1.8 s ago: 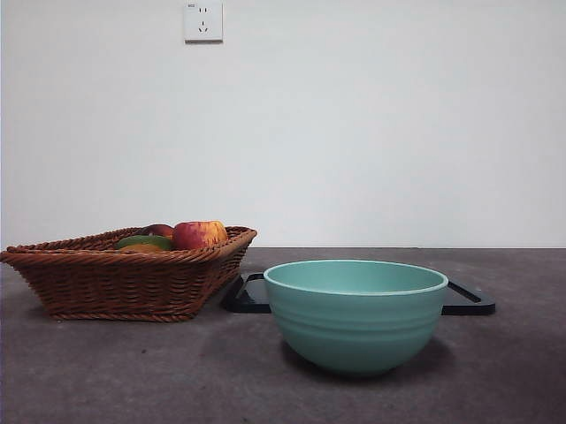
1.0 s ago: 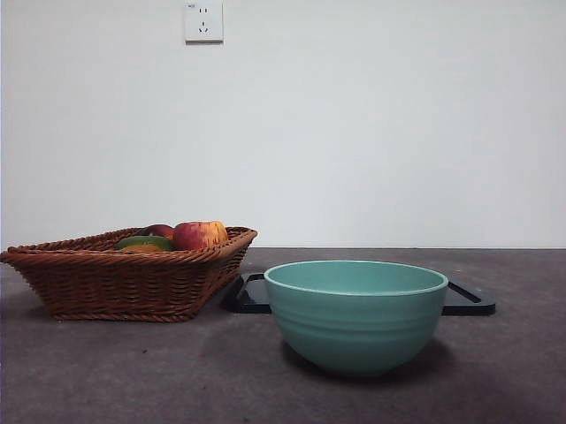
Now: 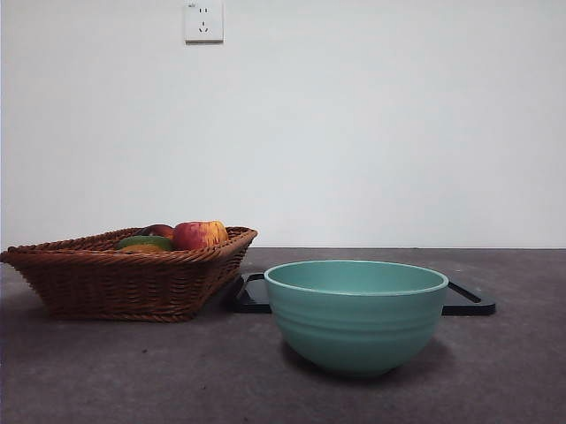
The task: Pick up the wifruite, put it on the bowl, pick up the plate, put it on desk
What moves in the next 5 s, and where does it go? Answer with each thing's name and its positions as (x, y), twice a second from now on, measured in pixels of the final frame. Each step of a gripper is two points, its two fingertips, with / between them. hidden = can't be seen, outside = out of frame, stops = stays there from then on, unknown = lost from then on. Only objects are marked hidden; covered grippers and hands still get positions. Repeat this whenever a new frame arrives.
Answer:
orange-brown round fruit: (139, 267) (139, 267) (139, 267) (139, 267) (135, 263) (148, 227) (239, 107) (338, 233) (347, 288) (355, 296) (364, 314)
left gripper: outside outside (27, 66)/(84, 22) (97, 196)/(156, 184) (106, 233)/(157, 227) (127, 228)/(175, 224) (211, 107)/(278, 99) (313, 228)/(384, 230) (323, 288)/(394, 293) (330, 283)/(406, 285) (302, 187)/(375, 167)

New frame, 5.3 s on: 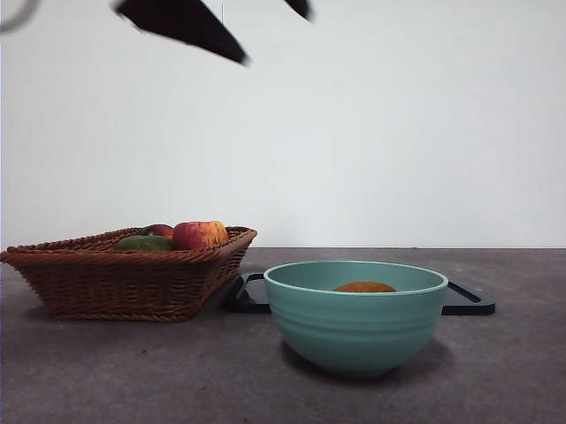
orange-brown round fruit: (364, 314) (364, 314) (364, 314) (364, 314) (362, 314) (350, 310) (345, 275) (355, 206) (343, 250) hidden hidden
teal bowl: (356, 315) (356, 315) (356, 315) (356, 315) (356, 315) (353, 312) (347, 282) (355, 212) (344, 257) (346, 268) (346, 268)
left gripper: (247, 62)/(310, 19) (90, 28)/(111, 0) (100, 53)/(111, 0) (104, 50)/(114, 0) (98, 54)/(109, 0) (94, 58)/(106, 0) (94, 58)/(106, 0) (91, 60)/(104, 0) (81, 66)/(97, 0) stops
right gripper: outside outside outside (465, 149)/(515, 180) (396, 264)/(448, 272) (394, 299)/(429, 303) (396, 269)/(411, 270) (397, 204)/(407, 208) (381, 249)/(392, 251) (378, 252)/(396, 256) (417, 110)/(442, 119)

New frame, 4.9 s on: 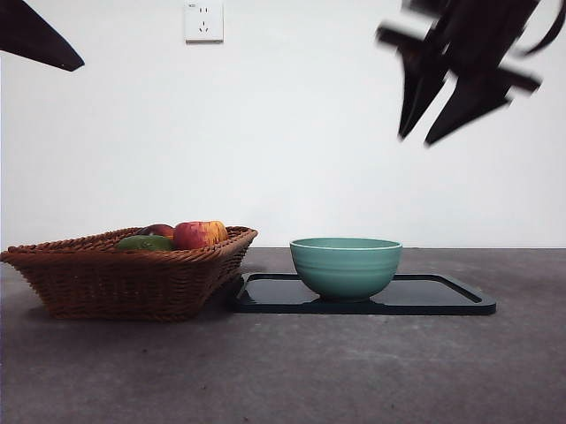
orange-brown round fruit: hidden hidden hidden hidden hidden hidden hidden hidden hidden (317, 169) (241, 2)
left gripper: (81, 66)/(97, 0) (85, 64)/(100, 0) (90, 62)/(105, 0) (141, 55)/(162, 0) (237, 76)/(277, 19) (313, 140)/(367, 106) (321, 234)/(379, 221) (329, 261)/(381, 256) (332, 258)/(369, 257) (297, 164)/(340, 163) (218, 0)/(263, 0)
right gripper: (401, 139)/(426, 146) (481, 2)/(502, 20) (514, 82)/(537, 108) stops

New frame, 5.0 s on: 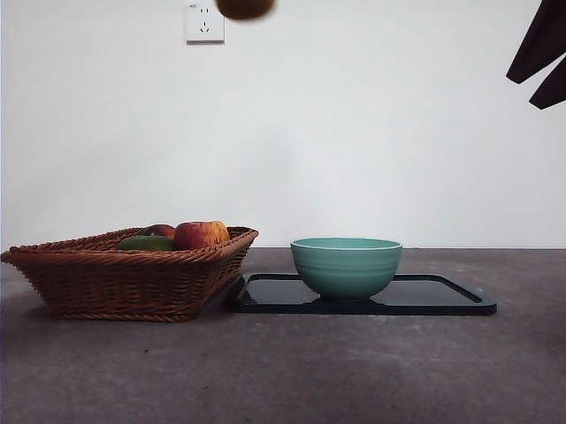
orange-brown round fruit: (245, 2) (139, 4) (118, 194) (126, 261) (130, 267) stops
left gripper: (222, 0)/(267, 0) (114, 4)/(168, 4) (95, 178)/(148, 181) (105, 254)/(154, 254) (103, 258)/(160, 256) (104, 131)/(163, 107) (70, 83)/(112, 16) stops
right gripper: (510, 80)/(533, 106) (510, 80)/(533, 106) (510, 80)/(533, 106) (510, 80)/(533, 106) (510, 80)/(533, 106) (510, 80)/(533, 106) (509, 80)/(533, 106) (489, 71)/(532, 104) (401, 109)/(447, 126) (368, 217)/(411, 228) (380, 255)/(395, 262)

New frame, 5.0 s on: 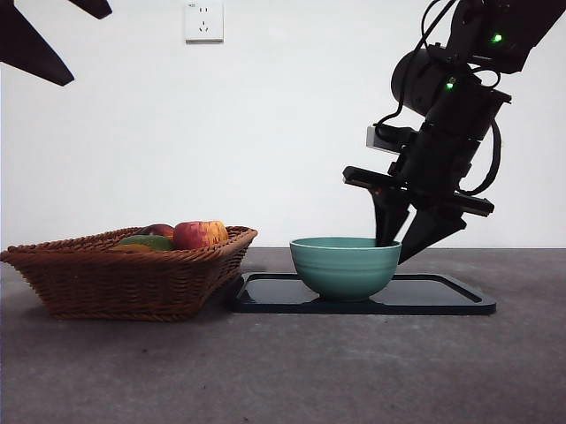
teal bowl: (346, 268) (350, 201) (375, 44) (388, 229) (365, 317) stops
left gripper: (71, 82)/(109, 15) (68, 84)/(106, 16) (62, 87)/(100, 18) (62, 87)/(100, 19) (62, 87)/(100, 19) (62, 87)/(100, 19) (61, 87)/(99, 19) (62, 86)/(98, 20) (69, 71)/(89, 39) (74, 61)/(82, 51) outside
right gripper: (379, 258)/(394, 265) (391, 189)/(400, 192) (436, 35)/(448, 40) (436, 205)/(453, 208) (415, 295)/(432, 297) (409, 244)/(450, 250) (490, 148)/(535, 174) (537, 131)/(563, 163) (557, 139)/(564, 167) (562, 142)/(564, 168) (562, 142)/(564, 168)

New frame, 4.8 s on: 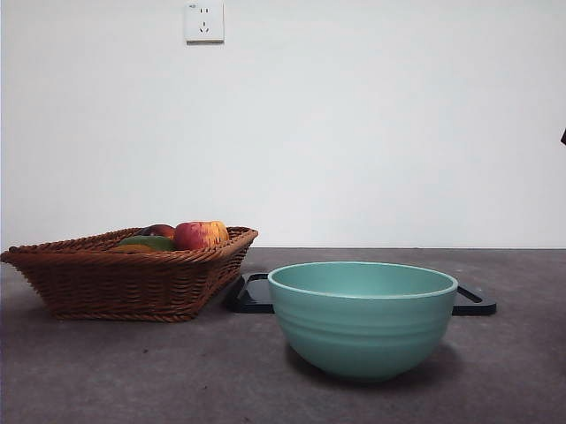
right gripper: (562, 142)/(564, 168) (562, 142)/(564, 168) (562, 142)/(564, 168) (562, 142)/(564, 168) (562, 122)/(564, 148) (559, 64)/(564, 88) outside outside outside outside outside

